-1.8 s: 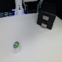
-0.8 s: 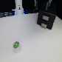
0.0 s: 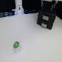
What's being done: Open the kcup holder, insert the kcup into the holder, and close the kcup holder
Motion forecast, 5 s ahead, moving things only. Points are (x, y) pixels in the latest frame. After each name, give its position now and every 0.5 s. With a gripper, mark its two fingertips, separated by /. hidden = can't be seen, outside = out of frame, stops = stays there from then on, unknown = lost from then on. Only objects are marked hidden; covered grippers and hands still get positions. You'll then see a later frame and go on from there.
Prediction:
black k-cup holder drawer with silver handle: (47, 16) (47, 16) (47, 16) (47, 16) (47, 16) (47, 16) (47, 16) (47, 16) (47, 16) (47, 17) (46, 18)
robot gripper: (43, 9)/(51, 11) (44, 12)/(52, 13) (45, 12)/(52, 14) (45, 12)/(53, 14) (45, 12)/(53, 14) (44, 13)/(52, 16) (43, 17)/(50, 20) (42, 19)/(49, 22) (43, 19)/(49, 22) (42, 20)/(48, 22) (41, 23)/(47, 25)

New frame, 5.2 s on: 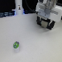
black k-cup holder drawer with silver handle: (46, 19) (45, 21) (45, 23) (45, 24) stops
robot gripper: (41, 24)/(47, 26) (40, 27)/(46, 30) (38, 30)/(46, 33) (37, 31)/(46, 36) (31, 32)/(39, 41) (26, 34)/(32, 45) (21, 35)/(24, 49) (17, 38)/(18, 52) (15, 43)/(15, 56) (16, 44)/(15, 56) (17, 40)/(16, 52)

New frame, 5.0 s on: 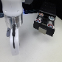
white k-cup with green lid: (16, 47) (16, 47) (16, 47) (16, 47) (16, 46) hidden hidden hidden (42, 13) (47, 12) (49, 12)
robot gripper: (17, 40)/(16, 52) (16, 41)/(16, 52) (16, 41)/(16, 52) (16, 42)/(16, 50) (17, 40)/(16, 46) (21, 30)/(21, 36) (27, 22)/(29, 27) (34, 14)/(38, 18) (40, 9)/(45, 12) (44, 9)/(50, 12) (46, 9)/(52, 12)

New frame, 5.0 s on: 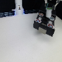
white k-cup with green lid: (49, 12) (48, 14) (47, 16) (47, 16) (47, 15) (46, 18) (47, 17) (46, 16) (45, 16) (45, 19) (45, 20)
robot gripper: (46, 9)/(52, 12) (46, 11)/(51, 13) (45, 13)/(50, 15) (44, 13)/(50, 15) (44, 12)/(50, 15) (44, 15)/(49, 17) (44, 14)/(50, 16) (44, 13)/(49, 15) (43, 13)/(49, 16) (43, 16)/(48, 18) (43, 17)/(49, 20)

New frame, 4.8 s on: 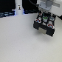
black k-cup holder drawer with silver handle: (45, 24) (45, 24) (45, 24) (45, 24) (45, 24) (45, 24) (45, 24) (45, 24) (45, 22) (45, 21) (46, 18)
robot gripper: (43, 18)/(48, 20) (43, 16)/(50, 19) (42, 15)/(52, 18) (41, 19)/(51, 22) (39, 22)/(50, 26) (37, 26)/(49, 30) (37, 31)/(49, 34) (38, 34)/(48, 36) (40, 33)/(48, 33) (42, 31)/(50, 29) (45, 26)/(51, 25)

